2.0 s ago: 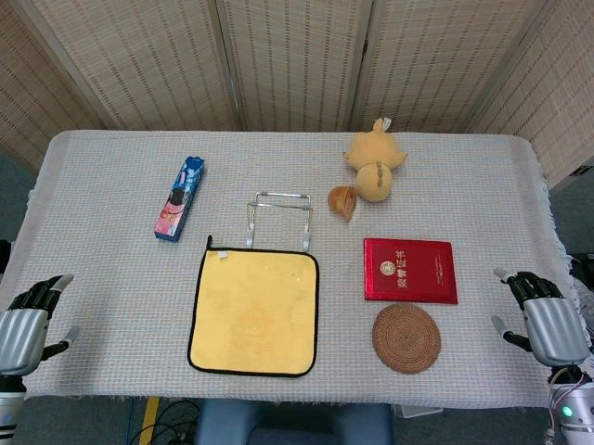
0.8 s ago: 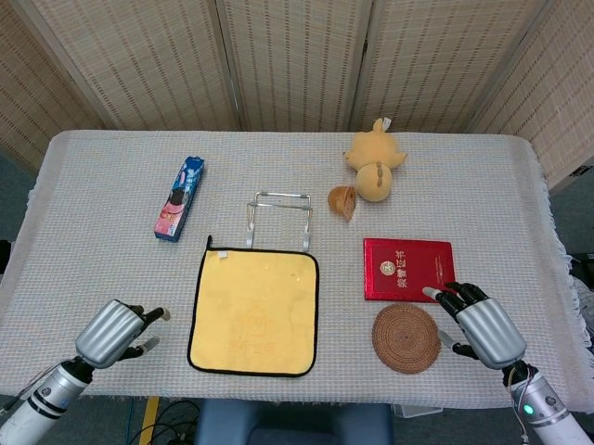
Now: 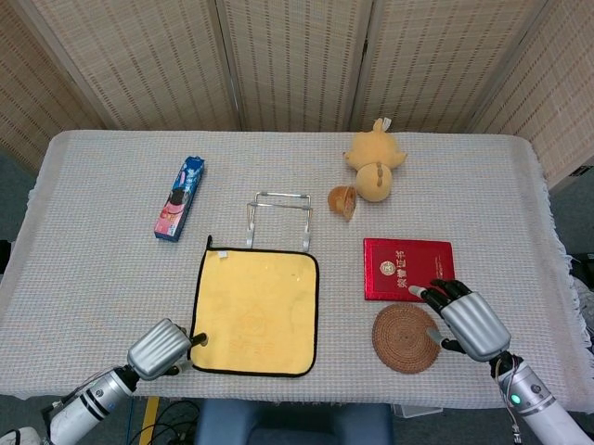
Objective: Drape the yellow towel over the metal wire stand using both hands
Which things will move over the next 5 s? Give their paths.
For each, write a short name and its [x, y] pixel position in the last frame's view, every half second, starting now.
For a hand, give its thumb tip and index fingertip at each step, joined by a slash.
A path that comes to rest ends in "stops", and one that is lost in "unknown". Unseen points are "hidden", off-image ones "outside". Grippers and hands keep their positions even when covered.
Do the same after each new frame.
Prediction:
left robot hand: [190, 364]/[204, 342] [196, 368]/[210, 347] [197, 367]/[212, 347] [205, 362]/[217, 344] [209, 357]/[216, 345] [212, 355]/[219, 344] [210, 353]/[217, 342] [209, 352]/[216, 341] [207, 350]/[214, 339] [206, 349]/[213, 338] [205, 333]/[212, 320]
right robot hand: [429, 330]/[410, 288] [428, 331]/[409, 290] [431, 331]/[413, 289] [434, 330]/[418, 288] [432, 331]/[415, 289] [394, 347]/[370, 312] [342, 370]/[317, 346] [322, 371]/[304, 355] [312, 366]/[298, 355] [306, 364]/[293, 356] [300, 352]/[291, 341]

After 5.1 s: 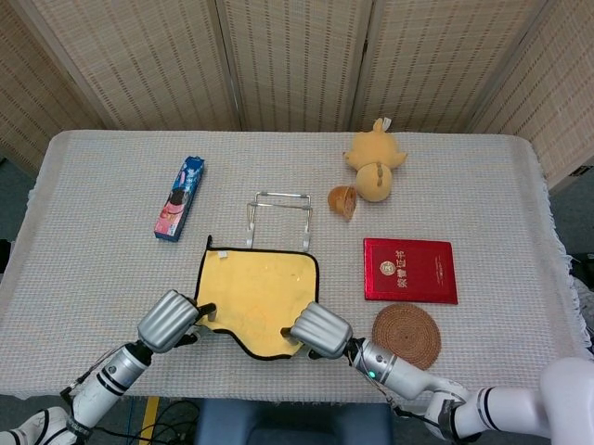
yellow towel with dark backing: [257, 299] [265, 273] [280, 250] [284, 225] [279, 213] [275, 205] [276, 200] [277, 209] [278, 223] stops
left robot hand: [205, 331]/[212, 318] [214, 276]/[224, 261] [239, 232]/[244, 217] [241, 200]/[245, 184] [234, 177]/[235, 162] [232, 166]/[232, 150] [236, 160]/[236, 145] [234, 163]/[234, 127] [217, 182]/[214, 121] [171, 217]/[167, 158] [111, 269]/[101, 217]
right robot hand: [300, 350]/[291, 339] [316, 296]/[307, 284] [328, 249]/[322, 236] [335, 220]/[330, 206] [327, 203]/[322, 189] [323, 189]/[318, 176] [329, 182]/[323, 168] [327, 180]/[312, 152] [336, 193]/[313, 147] [385, 227]/[367, 187] [460, 271]/[448, 233]

